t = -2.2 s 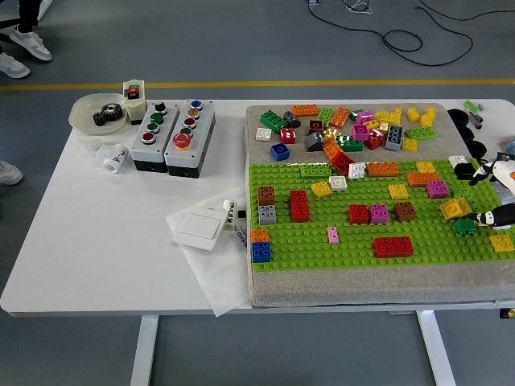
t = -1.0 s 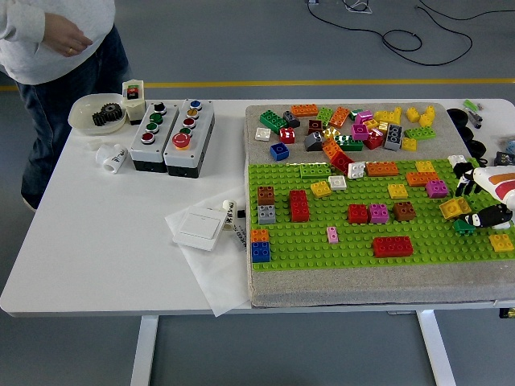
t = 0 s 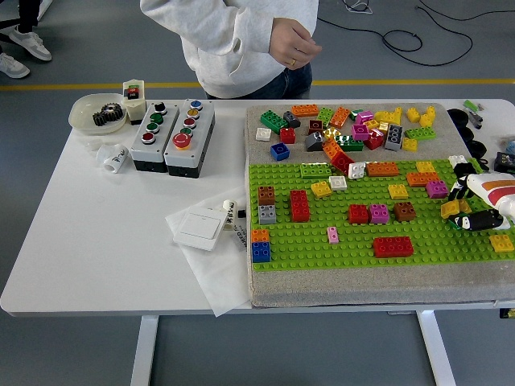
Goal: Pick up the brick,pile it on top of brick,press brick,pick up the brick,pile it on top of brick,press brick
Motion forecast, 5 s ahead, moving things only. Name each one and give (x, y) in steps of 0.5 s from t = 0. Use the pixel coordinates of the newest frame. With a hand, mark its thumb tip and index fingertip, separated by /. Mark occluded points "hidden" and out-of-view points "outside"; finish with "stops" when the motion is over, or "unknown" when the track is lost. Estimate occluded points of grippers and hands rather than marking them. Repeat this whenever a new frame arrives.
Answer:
white and black robot hand: (449, 218)/(449, 200) (453, 214)/(454, 201) (456, 202)/(456, 194) (456, 193)/(453, 189) (456, 180)/(453, 177) (458, 178)/(454, 175) (457, 179)/(453, 175) (447, 175)/(446, 170) (444, 188)/(445, 184) (438, 205)/(440, 186) (418, 216)/(418, 182)
human hand on the left: (313, 43)/(321, 49) (352, 85)/(356, 99) (394, 151)/(398, 178) (354, 117)/(354, 135) (300, 102)/(293, 117) (371, 149)/(366, 175) (335, 116)/(329, 134) (279, 98)/(271, 111) (329, 124)/(336, 143) (288, 109)/(295, 122) (229, 95)/(223, 99)
human hand on the right: outside outside outside outside outside outside outside (383, 71)/(380, 77) outside outside (364, 50)/(360, 59)

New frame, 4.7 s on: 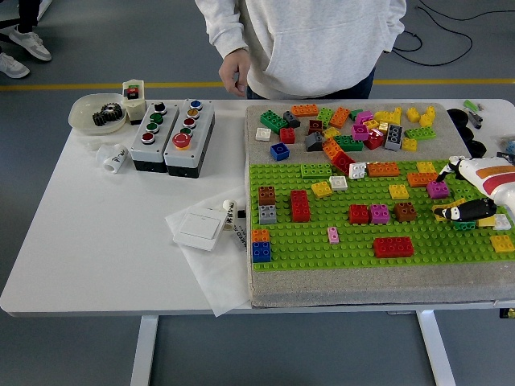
brown square brick: (405, 211) (405, 211) (405, 211) (406, 211) (409, 210) (410, 206) (410, 205) (406, 219) (403, 228) (406, 236) (407, 242)
white and black robot hand: (434, 211)/(437, 182) (407, 220)/(405, 182) (400, 221)/(400, 195) (398, 221)/(399, 202) (400, 219)/(403, 200) (401, 214)/(404, 196) (401, 215)/(403, 196) (397, 230)/(398, 209) (395, 240)/(394, 220) (399, 247)/(398, 226) (399, 253)/(398, 232)
human hand on the left: (241, 89)/(241, 96) (221, 98)/(211, 101) (218, 105)/(200, 101) (216, 109)/(194, 101) stops
human hand on the right: outside (364, 50)/(360, 59) (397, 82)/(409, 85) (417, 101)/(440, 101) stops

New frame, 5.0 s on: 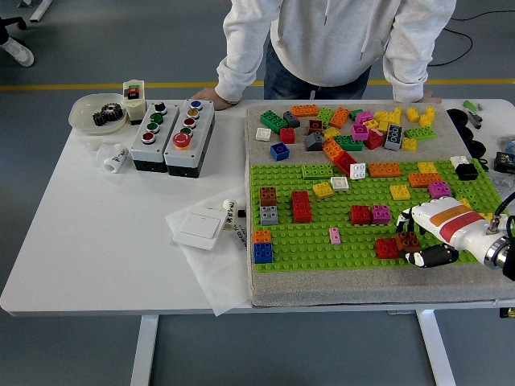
white and black robot hand: (399, 253)/(398, 232) (399, 254)/(398, 232) (398, 261)/(393, 225) (398, 257)/(390, 204) (397, 244)/(400, 197) (401, 235)/(415, 197) (399, 243)/(413, 212) (387, 269)/(399, 240) (383, 276)/(394, 248) (384, 276)/(395, 250) (384, 275)/(397, 252)
human hand on the right: (417, 101)/(440, 101) (417, 101)/(440, 101) (417, 101)/(440, 101) (417, 101)/(440, 101) (417, 101)/(440, 101) (417, 101)/(440, 101) (417, 101)/(440, 101) (417, 101)/(440, 101) (417, 101)/(440, 101) (414, 101)/(440, 101) (412, 110)/(430, 126)

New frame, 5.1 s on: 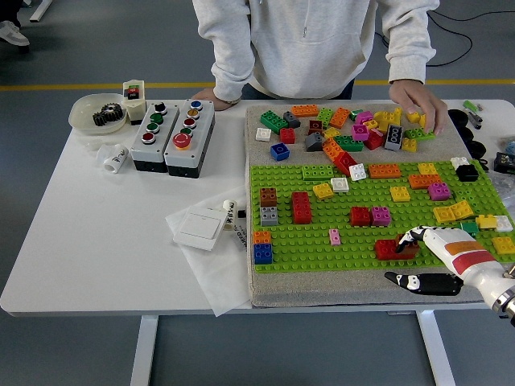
red square brick: (360, 216) (360, 216) (360, 216) (360, 216) (360, 216) (360, 216) (360, 216) (360, 216) (361, 215) (360, 212) (359, 205)
white and black robot hand: (385, 275)/(397, 252) (386, 272)/(398, 249) (388, 252)/(400, 227) (390, 214)/(402, 185) (380, 203)/(386, 171) (364, 221)/(363, 189) (353, 229)/(350, 198) (352, 227)/(355, 203) (353, 225)/(358, 203) (351, 222)/(359, 202) (352, 216)/(359, 195)
human hand on the right: (412, 113)/(427, 132) (380, 149)/(395, 173) (376, 150)/(393, 172) stops

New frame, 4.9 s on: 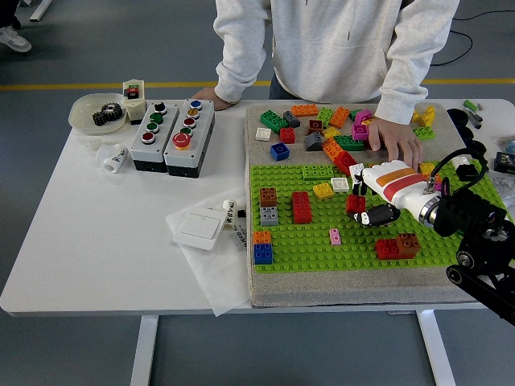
red square brick: (356, 205) (374, 206) (396, 222) (410, 230) (411, 234) stops
white and black robot hand: (348, 215)/(356, 195) (367, 219)/(371, 195) (391, 235)/(392, 211) (404, 242)/(406, 218) (404, 245)/(407, 222) (405, 247)/(408, 224) (408, 249)/(411, 226) (405, 248)/(408, 225) (404, 250)/(407, 226) (407, 250)/(409, 227) (410, 252)/(409, 226)

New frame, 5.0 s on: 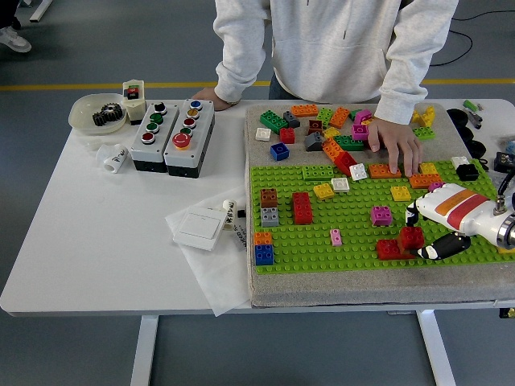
white and black robot hand: (410, 252)/(409, 226) (412, 250)/(410, 225) (414, 253)/(411, 225) (410, 243)/(402, 197) (407, 237)/(401, 192) (402, 245)/(406, 225) (393, 263)/(399, 241) (391, 266)/(396, 245) (393, 264)/(399, 244) stops

